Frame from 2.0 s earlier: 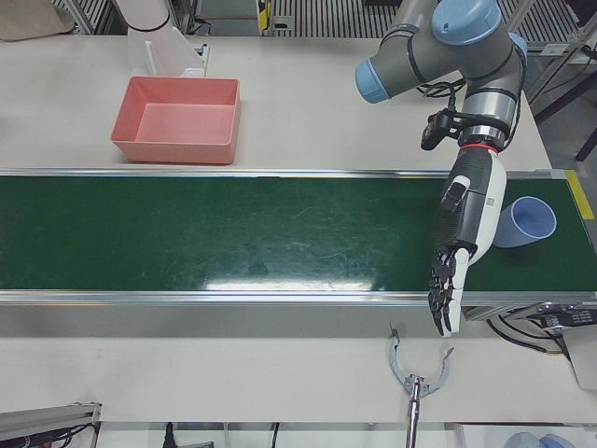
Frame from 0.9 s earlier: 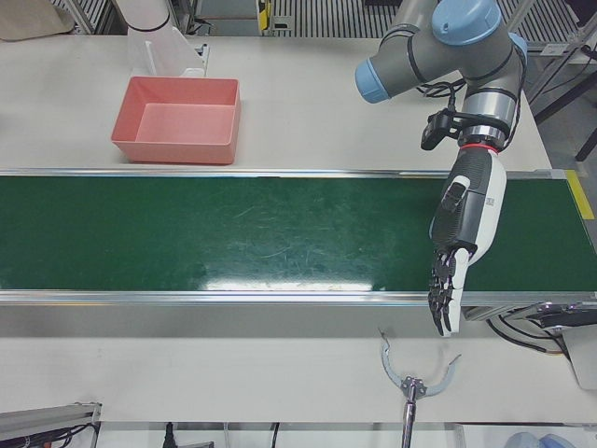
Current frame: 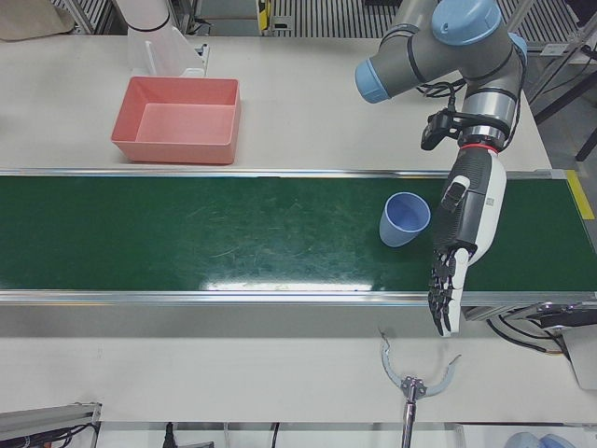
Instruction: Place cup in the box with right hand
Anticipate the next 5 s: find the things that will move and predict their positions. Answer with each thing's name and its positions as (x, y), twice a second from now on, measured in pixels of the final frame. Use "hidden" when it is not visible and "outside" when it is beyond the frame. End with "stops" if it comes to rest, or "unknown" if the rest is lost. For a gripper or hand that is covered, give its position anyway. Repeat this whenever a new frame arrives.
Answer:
blue plastic cup: (404, 219) (373, 219) (342, 219) (311, 218) (282, 218) (253, 218) (224, 218) (195, 218) (169, 217) (145, 217) (120, 217)

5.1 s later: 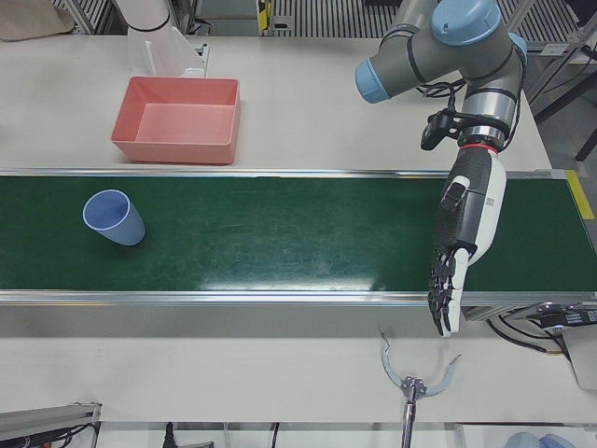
blue plastic cup: (114, 217) (68, 217) (44, 217) (21, 217) hidden hidden hidden hidden hidden hidden hidden

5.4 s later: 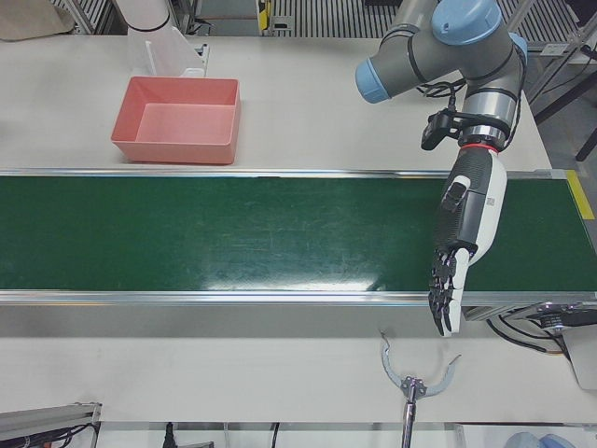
blue plastic cup: hidden hidden hidden hidden hidden hidden (107, 81) (140, 102) (171, 120) (191, 120) (211, 120)

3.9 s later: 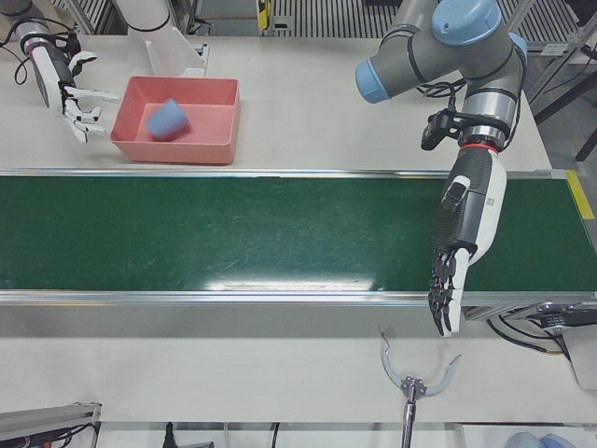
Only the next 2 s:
blue plastic cup: (167, 119) (187, 120) (208, 120) (222, 120) (222, 120)

